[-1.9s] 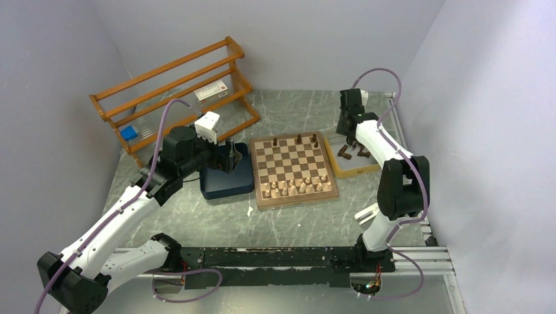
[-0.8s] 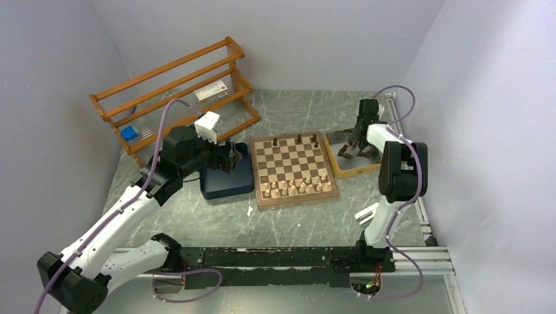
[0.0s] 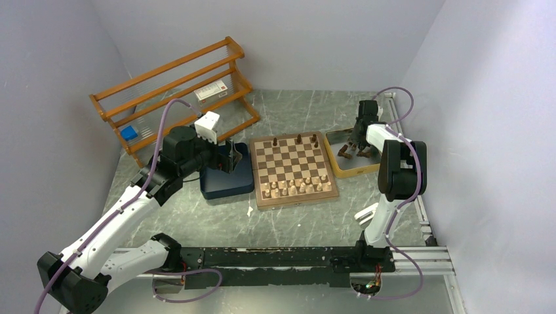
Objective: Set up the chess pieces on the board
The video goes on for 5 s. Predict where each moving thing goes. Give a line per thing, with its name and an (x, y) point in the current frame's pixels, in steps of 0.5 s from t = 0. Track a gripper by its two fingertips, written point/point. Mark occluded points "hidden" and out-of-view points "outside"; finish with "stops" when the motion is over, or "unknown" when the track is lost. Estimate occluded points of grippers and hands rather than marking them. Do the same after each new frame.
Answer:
dark chess pawn: (355, 143) (355, 143) hidden hidden hidden hidden hidden hidden (307, 147) stops
robot's right gripper: (356, 142)/(358, 143) (354, 142)/(357, 142) (334, 126)/(336, 126) (306, 131)/(308, 132) (303, 140)/(305, 140) (305, 141)/(307, 141) (306, 143)/(308, 143) (307, 143)/(309, 143) (307, 143)/(310, 143) (306, 143)/(311, 143) (311, 131)/(318, 132)

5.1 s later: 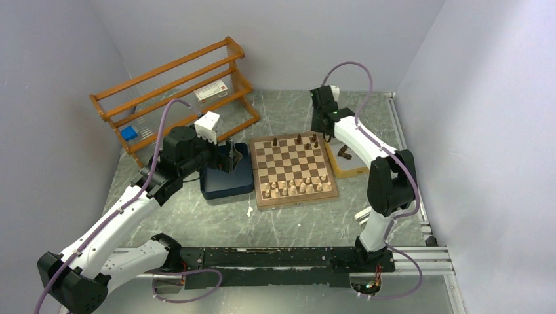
robot's right gripper: (318, 127)/(324, 128) (352, 129)/(358, 131) (353, 136)/(359, 138) (352, 138)/(356, 140) (351, 141)/(355, 142) (352, 141)/(354, 142) (350, 138)/(352, 138) (336, 125)/(339, 126) (308, 126)/(311, 126) (294, 136)/(297, 136) (296, 144)/(298, 144)

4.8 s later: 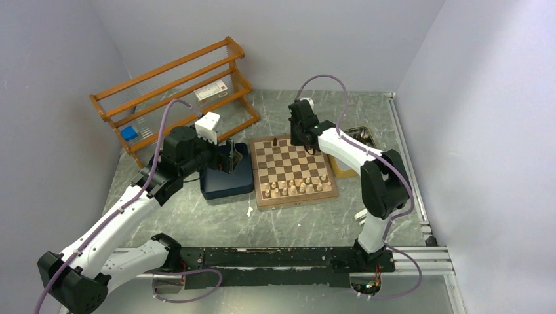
robot's right gripper: (294, 140)/(297, 140) (297, 147)/(299, 147) (298, 147)/(301, 147) (299, 146)/(301, 146) (299, 145)/(301, 145) (298, 145)/(302, 145) (299, 146)/(303, 146) (298, 143)/(304, 143) (324, 127)/(330, 128) (350, 129)/(355, 131) (349, 133)/(354, 134)

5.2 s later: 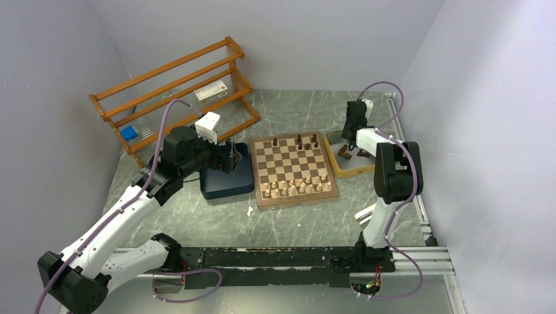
robot's right gripper: (349, 134)/(354, 135) (350, 137)/(354, 138) (351, 137)/(353, 138) (351, 139)/(354, 139) (349, 133)/(351, 134) (315, 131)/(318, 131) (293, 135)/(295, 135) (289, 142)/(292, 141) (290, 144)/(293, 144) stops

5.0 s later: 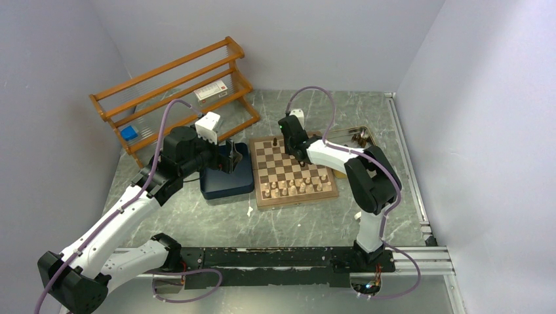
robot's right gripper: (291, 146)/(293, 146) (290, 147)/(294, 146) (288, 144)/(295, 143) (302, 126)/(309, 126) (352, 121)/(358, 123) (361, 130)/(365, 132) stops

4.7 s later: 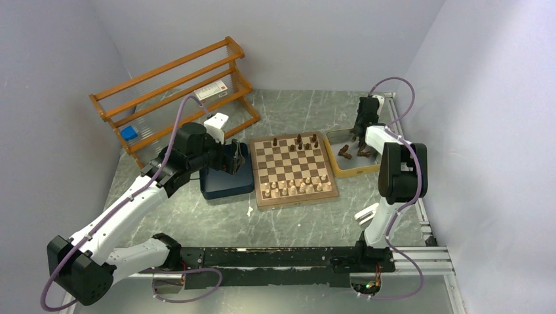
robot's right gripper: (362, 131)/(365, 131) (356, 127)/(359, 128) (310, 116)/(313, 116) (270, 118)/(274, 118) (257, 132)/(260, 132) (257, 138)/(260, 137) (258, 142)/(261, 141) stops

